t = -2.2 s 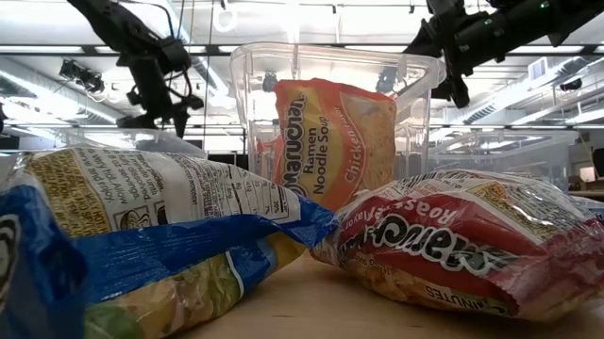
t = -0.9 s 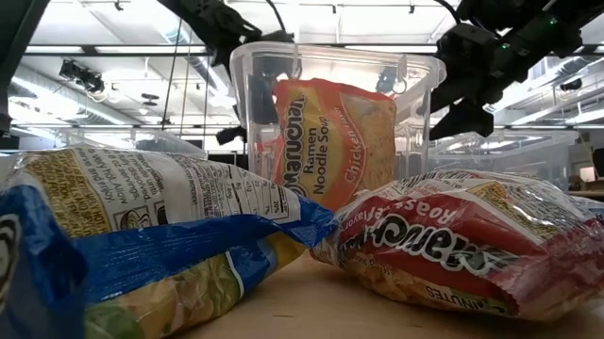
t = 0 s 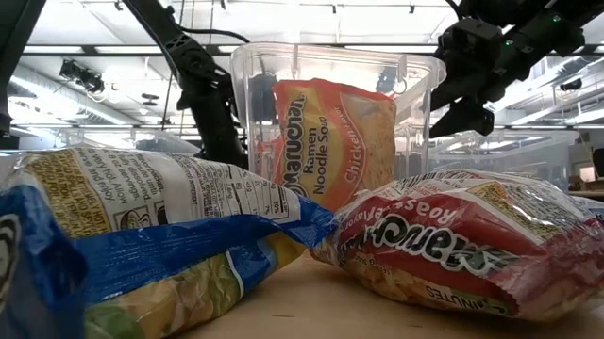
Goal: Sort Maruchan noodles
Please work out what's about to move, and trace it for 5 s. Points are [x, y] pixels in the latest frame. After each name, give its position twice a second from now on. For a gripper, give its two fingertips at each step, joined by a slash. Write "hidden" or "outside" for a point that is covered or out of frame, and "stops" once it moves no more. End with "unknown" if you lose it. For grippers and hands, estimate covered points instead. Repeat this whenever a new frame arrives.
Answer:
blue ramen packet: hidden hidden hidden hidden hidden hidden hidden [226, 113] [174, 101] [141, 137] [149, 166]
robot's left gripper: [240, 223]/[258, 216] [253, 218]/[255, 217] [274, 134]/[274, 134] [264, 172]/[281, 163] [256, 220]/[279, 212] [268, 222]/[277, 218] [277, 165]/[277, 165] [210, 79]/[210, 79] [164, 79]/[164, 79] [143, 113]/[143, 113] [160, 153]/[160, 153]
robot's right gripper: [423, 110]/[428, 135] [423, 110]/[428, 135] [423, 110]/[428, 136] [420, 112]/[428, 137] [418, 117]/[431, 144] [417, 117]/[429, 143] [416, 114]/[427, 141] [416, 114]/[426, 140] [414, 114]/[426, 141] [411, 114]/[424, 140] [408, 109]/[420, 136]

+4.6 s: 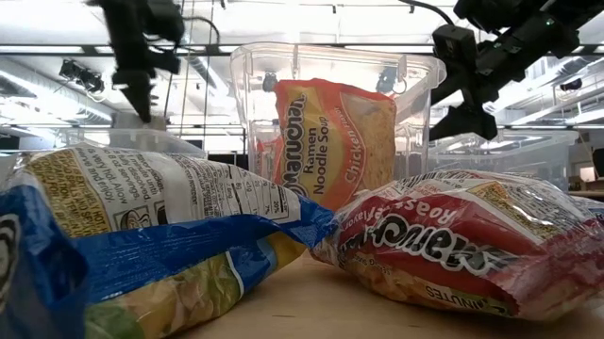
blue ramen packet: [140, 146] [151, 171] [151, 175] [151, 175] hidden hidden hidden hidden hidden hidden hidden
clear plastic bin: [132, 175] [132, 175] [132, 175] [132, 175] [132, 175] [132, 175] [133, 175] [144, 174] [150, 175] stops
robot's left gripper: [149, 120]/[149, 120] [160, 155]/[159, 155] [162, 150]/[162, 150] [166, 155]/[166, 157] [152, 135]/[155, 136] [131, 157]/[139, 154] [135, 183]/[137, 181] [146, 203]/[147, 203] [158, 200]/[158, 200] [160, 183]/[162, 184] [174, 148]/[179, 147]
robot's right gripper: [410, 113]/[423, 139] [406, 107]/[419, 134] [407, 104]/[418, 132] [410, 100]/[420, 131] [413, 97]/[421, 129] [412, 98]/[420, 130] [412, 98]/[421, 129] [412, 97]/[421, 130] [412, 97]/[421, 130] [417, 94]/[418, 112] [451, 131]/[445, 139]

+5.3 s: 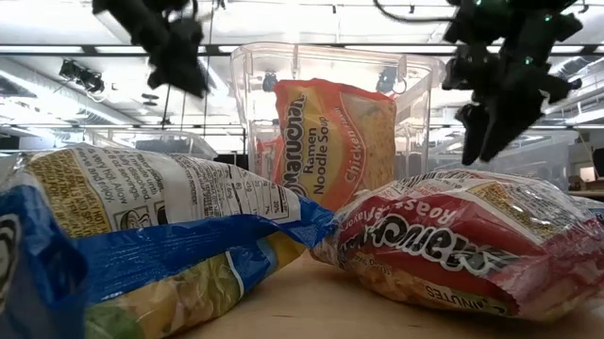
clear plastic bin: [500, 175] [522, 164] [504, 172] [508, 169] [505, 171] [481, 173] [472, 174] [480, 174] [486, 174] stops
robot's left gripper: [203, 100]/[208, 94] [213, 63]/[217, 53] [212, 64]/[217, 56] [218, 58]/[222, 49] stops
robot's right gripper: [484, 161]/[466, 165] [482, 176]/[464, 177] [443, 115]/[446, 119] [462, 132]/[474, 131] [477, 147]/[483, 144] [481, 154]/[485, 153] [512, 137]/[508, 138] [520, 136]/[515, 137] [518, 93]/[503, 98] [517, 107]/[487, 117] [532, 195]/[500, 193]

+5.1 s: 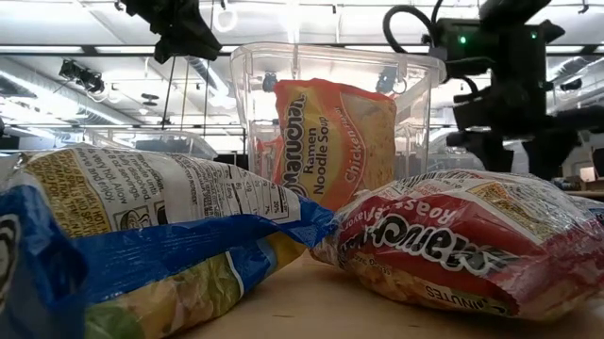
blue ramen packet: [571, 217] [571, 217] [562, 217] [552, 200] [422, 92] [332, 67] [314, 88] [307, 93] [284, 87] [197, 87] [173, 149]
robot's left gripper: [217, 59]/[221, 49] [216, 61]/[220, 51] [217, 59]/[222, 48] [230, 39]/[234, 28] [244, 2]/outside [281, 17]/outside [295, 78]/[310, 56] [298, 86]/[309, 72] [296, 73]/[298, 71] [161, 75]/[160, 74] [162, 142]/[161, 143]
robot's right gripper: [538, 202]/[506, 201] [600, 177]/[553, 184] [583, 220]/[543, 220] [547, 191]/[546, 191] [414, 45]/[413, 45] [320, 44]/[320, 44] [308, 65]/[308, 65] [302, 55]/[302, 55] [306, 26]/[312, 27] outside outside

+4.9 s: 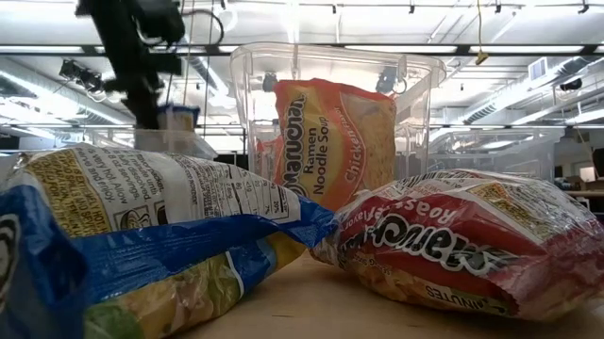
blue ramen packet: [176, 141] [162, 181] stops
robot's left gripper: [158, 131]/[157, 131] [153, 165]/[153, 166] [146, 163]/[149, 164] [155, 157]/[158, 158] [170, 76]/[177, 64] [136, 1]/outside [54, 151]/[81, 111] [43, 236]/[60, 210] [54, 261]/[58, 254] [83, 166]/[84, 165] outside
robot's right gripper: outside outside/[358, 9] outside/[358, 12] outside/[358, 12] [359, 6]/[365, 22] [394, 15]/[386, 27] outside outside outside outside outside/[445, 1]

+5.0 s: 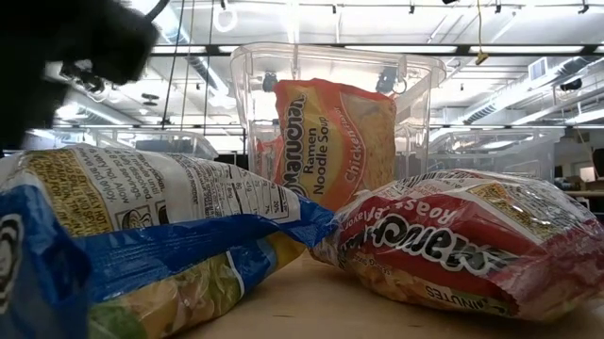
blue ramen packet: [146, 245] [146, 245] [165, 233] [165, 159] [165, 86] [164, 60] [160, 106] [158, 139] [160, 164] [156, 179] [156, 179]
red ramen packet: [464, 244] [464, 244] [483, 242] stops
robot's left gripper: outside outside/[5, 166] [63, 246]/[71, 223] [100, 122]/[100, 122] [134, 36]/[134, 36] [148, 41]/[148, 41] [156, 82]/[156, 82] [166, 116]/[166, 116] [164, 136]/[161, 135] [155, 112]/[155, 108] [203, 48]/[207, 36]
robot's right gripper: outside/[445, 1] outside/[453, 9] outside/[453, 9] outside/[451, 9] outside/[451, 12] outside/[452, 14] outside/[454, 16] outside/[451, 19] [451, 13]/[453, 32] [484, 62]/[470, 78] [543, 70]/[491, 90]

